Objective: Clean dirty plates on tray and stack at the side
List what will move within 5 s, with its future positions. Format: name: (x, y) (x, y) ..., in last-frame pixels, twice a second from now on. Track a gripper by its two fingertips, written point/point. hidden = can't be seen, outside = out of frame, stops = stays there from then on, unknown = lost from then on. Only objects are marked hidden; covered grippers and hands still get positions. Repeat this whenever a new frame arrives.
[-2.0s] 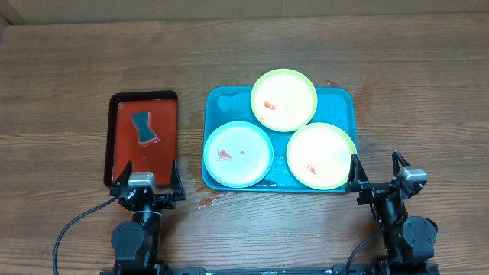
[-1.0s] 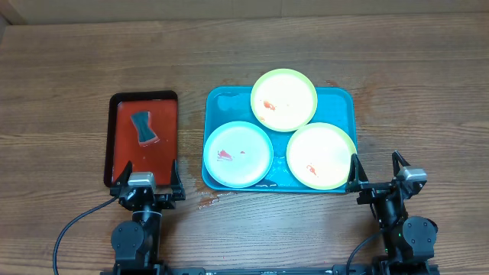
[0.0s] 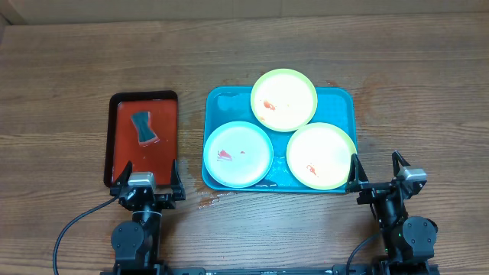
robot's left gripper: (132, 163)/(173, 161) (132, 163)/(173, 161) (151, 149)/(191, 161) (131, 135)/(179, 146) (136, 106)/(178, 101) (117, 115)/(152, 96) (124, 127)/(150, 111) (133, 129)/(156, 117) (128, 134)/(157, 119) (146, 138)/(149, 137) (135, 128)/(151, 121)

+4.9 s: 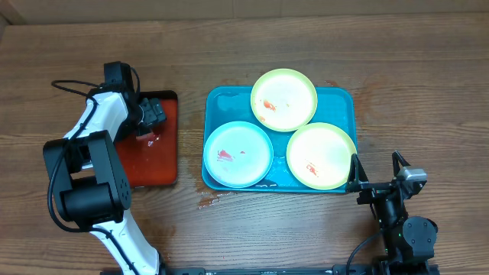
dark green and pink sponge: (143, 126) (143, 130) (131, 112) (137, 125) (143, 137) (175, 125) (226, 138) hidden hidden (238, 150) (238, 150)
robot's left gripper: (130, 131)/(157, 118) (144, 132)/(144, 132) (133, 114)/(133, 114) (143, 134)/(143, 133) (141, 129)/(142, 128) (150, 112)/(150, 111) (245, 143)/(246, 143) (236, 151)/(238, 151) (218, 152)/(249, 155) (169, 120)/(210, 109) (172, 132)/(211, 120)
robot's right gripper: (354, 155)/(393, 153) (354, 155)/(393, 153) (354, 155)/(393, 153) (354, 155)/(393, 153) (354, 155)/(393, 153) (354, 155)/(393, 153) (354, 155)/(393, 153) (354, 155)/(393, 153) (354, 155)/(393, 153) (354, 155)/(393, 153) (354, 185)/(392, 151)

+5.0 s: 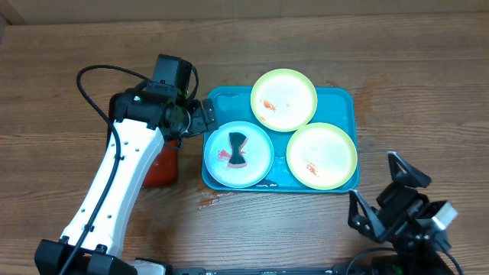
robot's left gripper: (172, 132)/(211, 120) (173, 137)/(211, 125) (173, 137)/(212, 125) (176, 134)/(213, 122) (190, 138)/(219, 129) (226, 142)/(244, 139) (234, 147)/(242, 146) (221, 149)/(222, 149) (242, 134)/(242, 134) (250, 144)/(250, 144) (225, 146)/(226, 146)
robot's right gripper: (354, 185)/(392, 151) (335, 123)/(371, 110) (277, 113)/(286, 112) (268, 132)/(279, 131) (271, 145)/(279, 145) (274, 145)/(275, 145) (272, 144)/(273, 144) (271, 145)/(272, 145) (271, 144)/(272, 144) stops

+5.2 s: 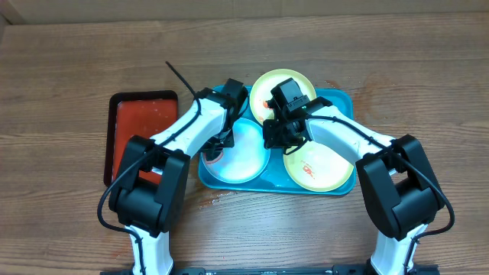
dark green and pink sponge: (215, 147) (227, 145) (217, 146) (185, 126) (140, 126) (131, 129) stops
light blue plate: (235, 150) (234, 150) (234, 151) (235, 147) (237, 123) (238, 113) (240, 114) (249, 113) (334, 73) (390, 89) (397, 98)
robot's left gripper: (206, 148)/(206, 148) (236, 145)/(236, 145) (206, 150)/(206, 150) (185, 113)/(186, 112) (126, 129)/(126, 129) stops
robot's right gripper: (267, 142)/(268, 142) (267, 143)/(268, 143) (266, 143)/(267, 143) (269, 144)/(269, 144) (269, 104)/(269, 104) (267, 89)/(267, 89) (258, 93)/(258, 93) (274, 97)/(274, 97) (375, 76)/(375, 76) (425, 110)/(425, 110) (428, 122)/(428, 122)

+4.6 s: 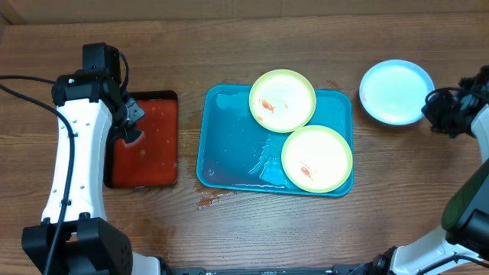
dark green and pink sponge: (131, 129) (131, 129) (131, 129) (131, 128) (131, 128) (131, 128) (131, 128) (166, 120) (201, 112) (227, 116) (244, 126)
light blue plate: (397, 92) (397, 99) (397, 105) stops
yellow-green plate: (283, 101) (283, 101) (283, 101) (283, 101) (283, 101) (283, 101) (276, 103) (264, 113) (253, 123) (248, 127) (247, 127)
robot's left gripper: (124, 129)/(124, 128) (124, 128)/(124, 128) (124, 128)/(124, 128) (124, 127)/(124, 127) (124, 126)/(124, 126) (124, 126)/(124, 126) (124, 126)/(124, 126) (151, 116)/(152, 116) (199, 109)/(199, 109) (242, 112)/(242, 112) (242, 125)/(242, 125)
robot's right gripper: (426, 113)/(426, 113) (427, 123)/(427, 123) (408, 111)/(420, 124) (325, 76)/(342, 76) (307, 88)/(323, 84) (300, 94)/(315, 89) (304, 92)/(304, 92) (281, 114)/(281, 114) (280, 123)/(280, 123) stops

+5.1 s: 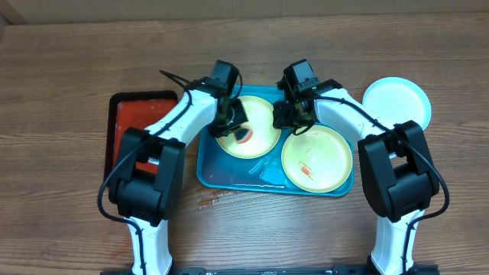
dark green and pink sponge: (240, 128) (241, 120) (245, 118) (239, 119) (244, 116) (238, 127) (220, 119) (174, 112) (141, 110) (138, 110) (135, 111)
yellow-green plate: (247, 127) (246, 127) (246, 127) (246, 127) (246, 127) (245, 128) (244, 128) (245, 107) (257, 90) (284, 85) (311, 79)
robot's left gripper: (236, 128)/(236, 128) (229, 119)/(229, 119) (251, 118)/(251, 118) (224, 127)/(224, 127) (246, 111)/(246, 111) (242, 130)/(243, 130) (211, 119)/(211, 119) (166, 99)/(167, 99) (128, 111)/(128, 111) stops
robot's right gripper: (279, 123)/(279, 123) (277, 123)/(277, 123) (278, 123)/(278, 123) (278, 123)/(278, 123) (278, 123)/(278, 123) (277, 124)/(277, 124) (276, 123)/(276, 123) (283, 111)/(283, 111) (274, 69)/(274, 69) (267, 63)/(267, 63) (296, 77)/(296, 77)

